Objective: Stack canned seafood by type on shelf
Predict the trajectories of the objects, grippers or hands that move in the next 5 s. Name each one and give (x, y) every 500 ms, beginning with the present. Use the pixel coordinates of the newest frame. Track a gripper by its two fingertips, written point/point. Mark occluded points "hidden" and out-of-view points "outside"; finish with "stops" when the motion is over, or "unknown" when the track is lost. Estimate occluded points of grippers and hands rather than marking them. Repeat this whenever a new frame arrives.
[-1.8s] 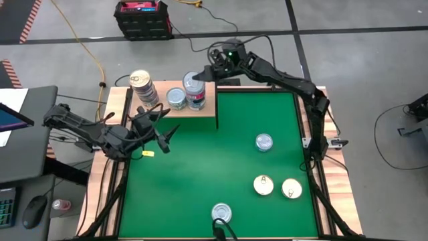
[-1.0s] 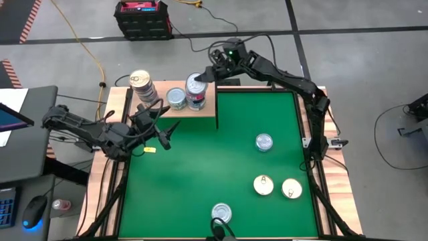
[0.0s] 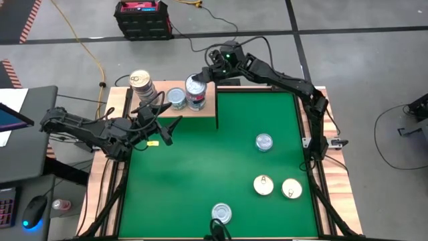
small silver can: (264, 143) (264, 143) (264, 143) (264, 143) (264, 143) (264, 143) (264, 143) (245, 160) (227, 178) (208, 195) (208, 195)
robot's left gripper: (173, 104)/(182, 115) (173, 100)/(182, 111) (183, 125)/(186, 140) (196, 157)/(197, 171) (199, 151)/(202, 164) (204, 155)/(209, 166) (205, 154)/(211, 164) (200, 163)/(204, 176) (191, 188)/(190, 201) (200, 176)/(202, 186) (202, 175)/(204, 185)
robot's right gripper: (193, 78)/(198, 78) (191, 74)/(196, 74) (207, 72)/(211, 67) (229, 123)/(232, 115) (256, 137)/(261, 130) (278, 135)/(286, 129) (272, 139)/(278, 133) (234, 161)/(237, 152) (245, 181)/(246, 171) (271, 182)/(274, 172) (270, 180)/(273, 174)

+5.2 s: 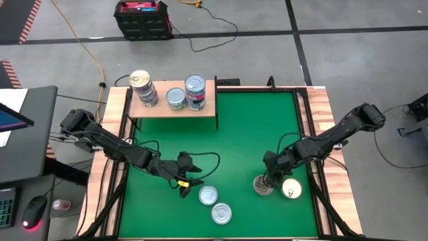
gold pull-tab can: (263, 185) (269, 181) (278, 173) hidden hidden hidden hidden (247, 164) (231, 159) (227, 157) (217, 149)
robot's left gripper: (202, 172)/(204, 182) (202, 170)/(204, 180) (203, 168)/(205, 177) (204, 158)/(208, 167) (204, 161)/(207, 169) (204, 162)/(206, 171) (209, 160)/(211, 170) (219, 155)/(221, 171) (227, 149)/(231, 165) (227, 153)/(228, 164) (220, 152)/(221, 161)
robot's right gripper: (269, 180)/(272, 175) (272, 172)/(272, 172) (272, 155)/(274, 153) (271, 168)/(274, 161) (276, 174)/(280, 162) (278, 177)/(282, 165) (272, 176)/(273, 168) (246, 169)/(246, 160) (231, 166)/(231, 156) (228, 164)/(228, 153) (227, 159)/(228, 146)

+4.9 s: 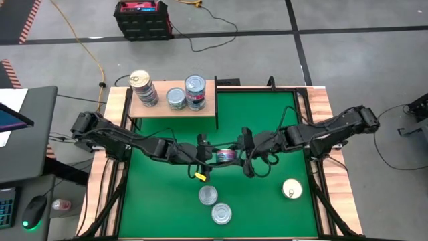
gold pull-tab can: (226, 157) (182, 119) (145, 87) (138, 77) (137, 70) (138, 73) stops
robot's left gripper: (223, 153)/(224, 163) (181, 125)/(184, 134) (135, 82)/(143, 90) (123, 73)/(131, 81) (128, 65)/(134, 74) (133, 67)/(135, 76) (133, 69)/(134, 79) (135, 70)/(136, 82) (133, 73)/(136, 86) (131, 74)/(133, 87) (148, 92)/(149, 106)
robot's right gripper: (227, 162)/(227, 149) (234, 138)/(237, 123) (225, 145)/(230, 131) (224, 143)/(228, 130) (223, 142)/(228, 129) (223, 143)/(228, 130) (223, 143)/(228, 130) (223, 142)/(228, 130) (221, 141)/(227, 129) (221, 141)/(226, 128) (224, 154)/(227, 142)

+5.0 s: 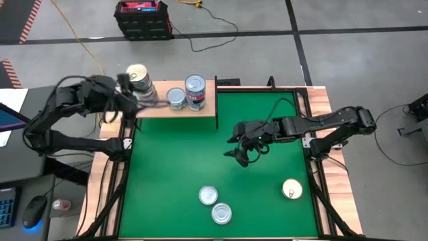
gold pull-tab can: (292, 189) (292, 189) (292, 189) (292, 189) (292, 189) (292, 189) (292, 189) (259, 181) (205, 167) stops
robot's left gripper: (148, 92)/(149, 106) (175, 137)/(173, 149) (190, 174)/(188, 185) (190, 185)/(190, 196) (197, 169)/(199, 180) (192, 158)/(194, 170) (186, 153)/(188, 165) (185, 150)/(187, 162) (184, 157)/(188, 166) (187, 156)/(192, 160) (194, 160)/(198, 163)
robot's right gripper: (224, 154)/(227, 142) (235, 177)/(237, 166) (234, 182)/(235, 171) (252, 183)/(253, 172) (290, 179)/(290, 166) (272, 185)/(271, 173) (289, 186)/(289, 173) (258, 182)/(261, 170) (223, 169)/(228, 160) stops

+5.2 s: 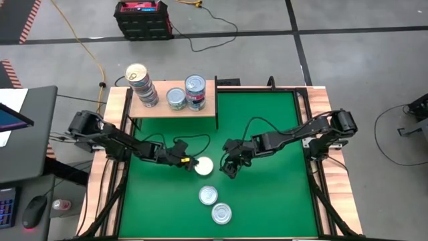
gold pull-tab can: (204, 167) (203, 166) (200, 159) (197, 152) (197, 152) (197, 152) (198, 153) stops
robot's left gripper: (195, 160)/(198, 162) (197, 160)/(197, 160) (192, 160)/(192, 160) (185, 161)/(185, 161) (188, 165)/(193, 168) (191, 157)/(200, 160) (193, 155)/(204, 157) (192, 154)/(206, 155) (184, 156)/(198, 156) (165, 156)/(180, 159) (179, 161)/(191, 170)
robot's right gripper: (220, 169)/(225, 161) (220, 172)/(225, 163) (220, 171)/(225, 163) (221, 169)/(226, 161) (221, 158)/(227, 151) (226, 153)/(232, 145) (230, 131)/(236, 123) (232, 127)/(237, 118) (232, 132)/(236, 123) (230, 137)/(234, 128) (216, 158)/(219, 148)

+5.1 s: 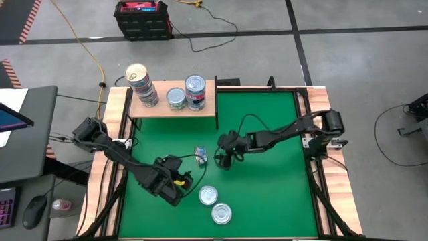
gold pull-tab can: (201, 155) (194, 156) (189, 161) (188, 161) (188, 160) (177, 141) (163, 118) (148, 95) (131, 72) (129, 68) (132, 68)
robot's left gripper: (177, 163)/(190, 171) (175, 164)/(187, 173) (176, 160)/(188, 171) (180, 156)/(192, 168) (183, 158)/(192, 169) (185, 157)/(189, 164) (169, 133)/(174, 140) (136, 79)/(143, 86) (118, 59)/(127, 68) (129, 71)/(132, 81) (135, 62)/(137, 71)
robot's right gripper: (215, 158)/(219, 148) (199, 165)/(204, 155) (204, 161)/(209, 151) (208, 155)/(213, 144) (213, 154)/(217, 142) (216, 155)/(219, 143) (215, 155)/(219, 143) (213, 158)/(217, 147) (208, 158)/(212, 147) (209, 163)/(213, 152) (209, 165)/(213, 154)

